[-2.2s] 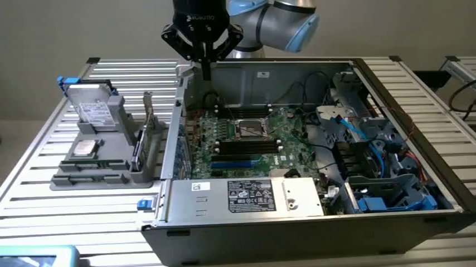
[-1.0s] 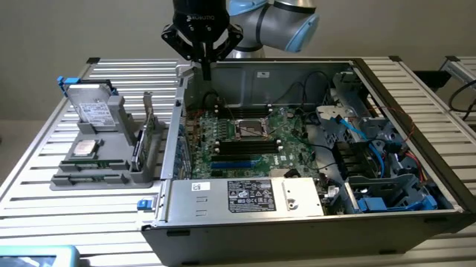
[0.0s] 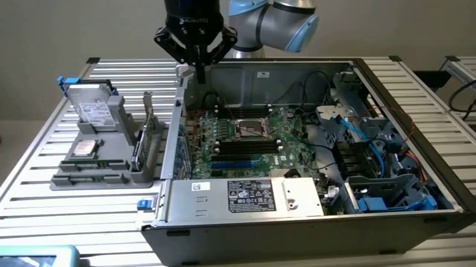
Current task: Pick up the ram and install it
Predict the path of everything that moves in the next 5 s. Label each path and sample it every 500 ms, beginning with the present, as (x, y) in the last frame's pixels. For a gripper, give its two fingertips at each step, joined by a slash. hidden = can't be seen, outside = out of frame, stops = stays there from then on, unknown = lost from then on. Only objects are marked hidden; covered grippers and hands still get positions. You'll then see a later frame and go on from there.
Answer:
gripper: (202, 81)/(201, 81) (189, 82)/(189, 82) (176, 84)/(176, 84) (163, 87)/(163, 87) (150, 90)/(150, 90) (141, 94)/(140, 94) (132, 98)/(132, 98) (121, 102)/(121, 102) (113, 105)/(113, 105) (109, 109)/(109, 109) (106, 114)/(106, 114)

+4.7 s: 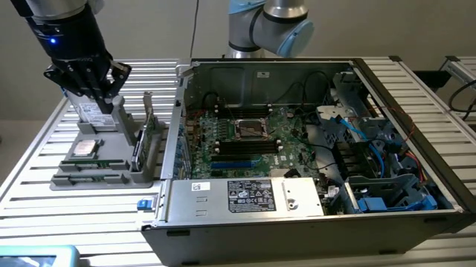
gripper: (108, 111)/(108, 111) (104, 115)/(104, 115) (97, 118)/(97, 118) (91, 121)/(90, 121) (82, 122)/(82, 122) (74, 123)/(73, 123) (67, 123)/(67, 123) stops

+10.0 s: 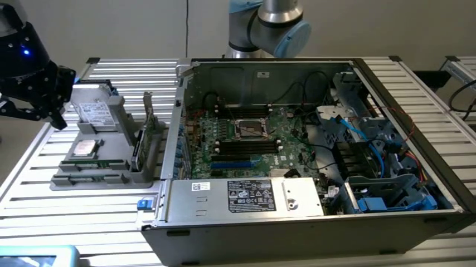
gripper: (60, 127)/(60, 127) (61, 127)/(61, 127) (62, 128)/(62, 128) (62, 128)/(62, 128) (62, 128)/(62, 128) (63, 128)/(62, 128) (63, 128)/(63, 129) (63, 128)/(62, 129) (65, 126)/(61, 132) (68, 127)/(62, 138) (72, 132)/(66, 142)

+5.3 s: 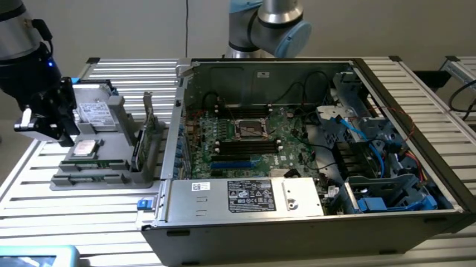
gripper: (74, 135)/(68, 146) (77, 139)/(72, 150) (80, 142)/(75, 153) (82, 147)/(77, 158) (84, 152)/(80, 163) (88, 155)/(83, 166) (90, 158)/(85, 169) (92, 161)/(87, 171) (93, 163)/(89, 174) (94, 166)/(90, 176) (96, 168)/(92, 179)

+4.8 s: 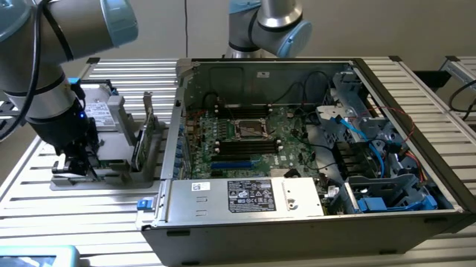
green RAM stick: (88, 179) (88, 179) (88, 179) (88, 179) (88, 179) (88, 179) (88, 177) (86, 175) (81, 169) (76, 163) (72, 160)
gripper: (95, 167)/(91, 178) (97, 170)/(93, 180) (97, 171)/(93, 182) (97, 172)/(93, 182) (97, 172)/(93, 183) (97, 172)/(93, 183) (97, 175)/(95, 181) (94, 175)/(93, 176) (89, 169)/(88, 170) (84, 163)/(84, 165) (79, 157)/(78, 158)

